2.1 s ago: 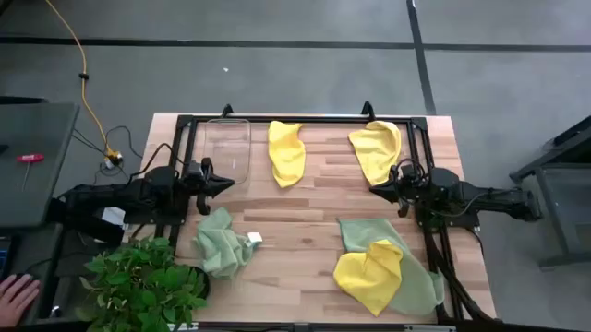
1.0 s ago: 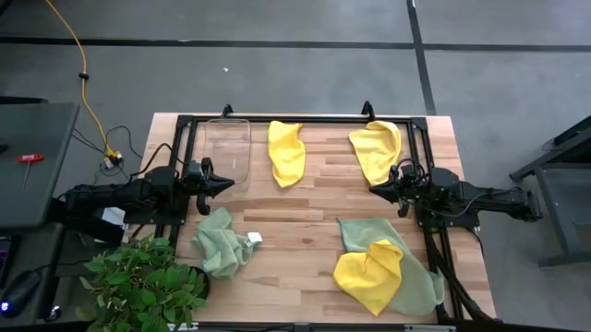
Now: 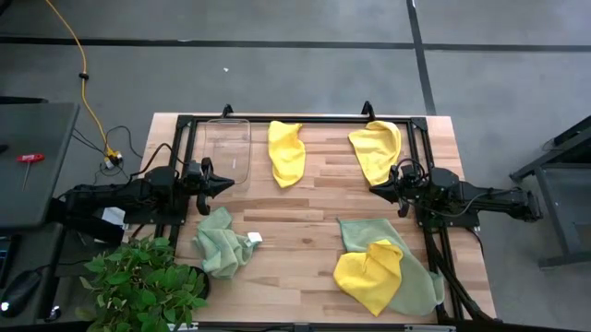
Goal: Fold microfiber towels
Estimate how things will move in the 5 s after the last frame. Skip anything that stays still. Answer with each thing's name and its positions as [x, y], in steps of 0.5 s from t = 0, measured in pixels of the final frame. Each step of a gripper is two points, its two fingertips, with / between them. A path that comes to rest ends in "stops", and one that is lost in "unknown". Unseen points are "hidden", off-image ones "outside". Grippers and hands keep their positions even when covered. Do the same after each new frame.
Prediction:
robot's left gripper: [235, 183]/[235, 183] [235, 183]/[235, 183] [235, 183]/[235, 183] [235, 183]/[235, 183] [235, 183]/[235, 183] [235, 183]/[235, 183] [235, 183]/[235, 183] [235, 183]/[235, 183] [235, 183]/[235, 183] [212, 145]/[212, 145] [257, 146]/[258, 147]

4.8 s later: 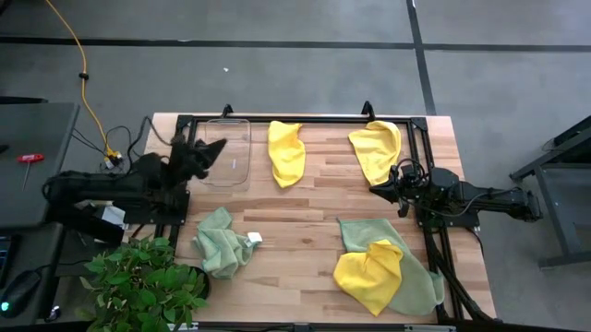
yellow microfiber towel: [286, 153] [286, 153] [286, 153] [286, 154] [287, 160] [291, 189] [302, 187] [312, 173] stops
robot's left gripper: [230, 140]/[230, 140] [286, 166]/[289, 172] [287, 180]/[289, 189] [285, 178]/[286, 185] [294, 187]/[294, 187] [288, 198]/[288, 198] [302, 183]/[302, 183] [311, 159]/[311, 159] [310, 159]/[310, 159] [308, 145]/[308, 145] [311, 144]/[311, 144]
robot's right gripper: [369, 189]/[369, 189] [369, 189]/[369, 189] [369, 189]/[369, 189] [369, 189]/[369, 189] [369, 189]/[369, 189] [369, 189]/[369, 189] [376, 161]/[376, 161] [382, 154]/[382, 154] [355, 168]/[357, 164] [328, 187]/[331, 176] [317, 188]/[320, 179]

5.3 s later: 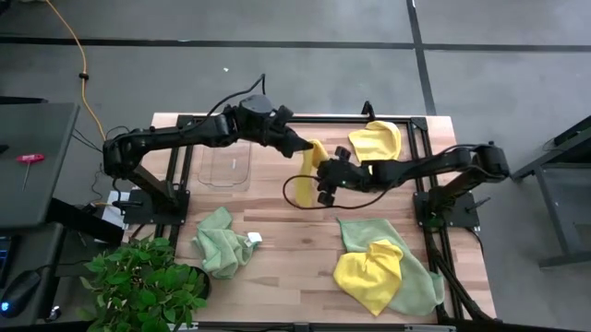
yellow microfiber towel: [310, 171] [308, 175] [306, 179] [308, 176] [308, 176] [308, 176] [310, 173] [311, 159] [314, 156] [318, 196] [310, 191]
robot's left gripper: [313, 145]/[313, 145] [310, 151]/[310, 151] [310, 161]/[310, 161] [304, 157]/[304, 157] [306, 159]/[306, 159] [306, 159]/[306, 159] [307, 158]/[307, 158] [305, 130]/[305, 130] [299, 140]/[299, 140] [298, 179]/[298, 179] [289, 157]/[289, 157]
robot's right gripper: [314, 176]/[317, 168] [320, 161]/[324, 153] [326, 166]/[330, 158] [331, 170]/[335, 162] [331, 162]/[335, 155] [332, 165]/[335, 158] [334, 165]/[334, 164] [335, 140]/[335, 140] [339, 158]/[339, 158] [340, 177]/[340, 177] [330, 158]/[330, 158]

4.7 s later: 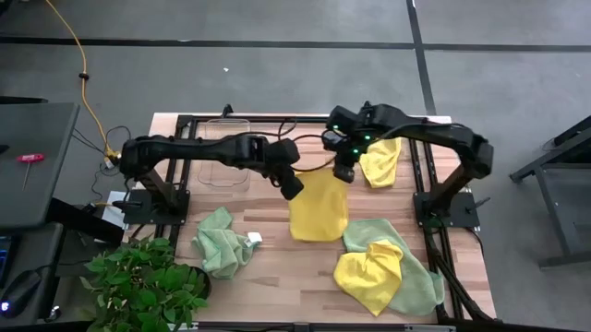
yellow microfiber towel: [319, 204] [305, 182] [307, 173] [309, 172] [310, 179] [311, 181] [312, 183] stops
robot's left gripper: [292, 175]/[292, 175] [289, 147]/[289, 147] [289, 134]/[289, 134] [291, 149]/[291, 149] [291, 174]/[291, 174] [288, 184]/[288, 184] [288, 191]/[288, 192] [287, 196]/[289, 201] [289, 176]/[291, 181] [295, 177]/[298, 181] [295, 186]/[295, 187]
robot's right gripper: [335, 170]/[335, 170] [328, 153]/[328, 153] [328, 137]/[328, 137] [331, 153]/[331, 153] [330, 171]/[330, 171] [330, 181]/[330, 181] [330, 184]/[330, 184] [331, 187]/[333, 182] [332, 179]/[335, 169] [332, 172]/[339, 168] [330, 176]/[337, 174]

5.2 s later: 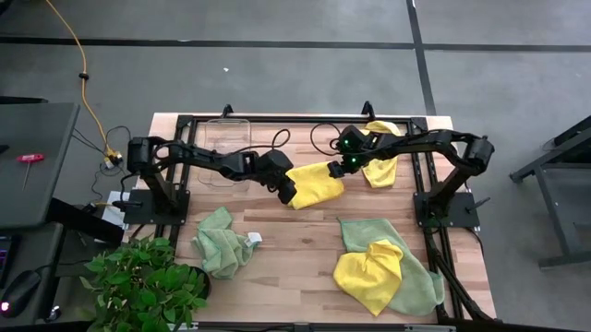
yellow microfiber towel: [314, 185] [315, 185] [315, 185] [328, 182] [327, 185] [325, 187] [326, 185] [325, 186] [322, 187] [317, 187] [315, 187]
robot's left gripper: [294, 183]/[294, 183] [290, 190]/[290, 190] [289, 189]/[289, 189] [305, 178]/[305, 178] [303, 180]/[303, 180] [295, 188]/[295, 188] [294, 190]/[294, 190] [305, 193]/[305, 193] [307, 193]/[307, 193] [301, 191]/[301, 191] [296, 178]/[296, 178]
robot's right gripper: [330, 176]/[337, 174] [329, 181]/[337, 179] [329, 181]/[331, 181] [347, 176]/[347, 176] [341, 180]/[342, 180] [341, 180]/[341, 180] [341, 176]/[341, 176] [331, 180]/[331, 180] [321, 185]/[321, 185] [309, 184]/[315, 182] [315, 167]/[322, 164]

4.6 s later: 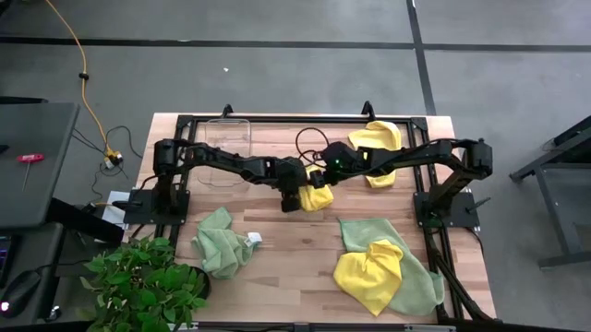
yellow microfiber towel: [316, 187] [315, 187] [314, 187] [311, 187] [305, 187] stops
robot's left gripper: [300, 188]/[300, 188] [297, 173]/[297, 173] [322, 182]/[322, 182] [305, 181]/[305, 181] [301, 180]/[301, 180] [294, 180]/[294, 180] [298, 184]/[298, 184] [303, 169]/[304, 174] [304, 167]/[308, 180] [302, 169]/[304, 183] [299, 173]/[301, 188]
robot's right gripper: [308, 183]/[315, 181] [320, 166]/[327, 162] [330, 170]/[337, 164] [330, 171]/[337, 164] [332, 174]/[339, 170] [319, 183]/[327, 180] [319, 182]/[327, 178] [327, 174]/[335, 169] [330, 172]/[338, 168] stops

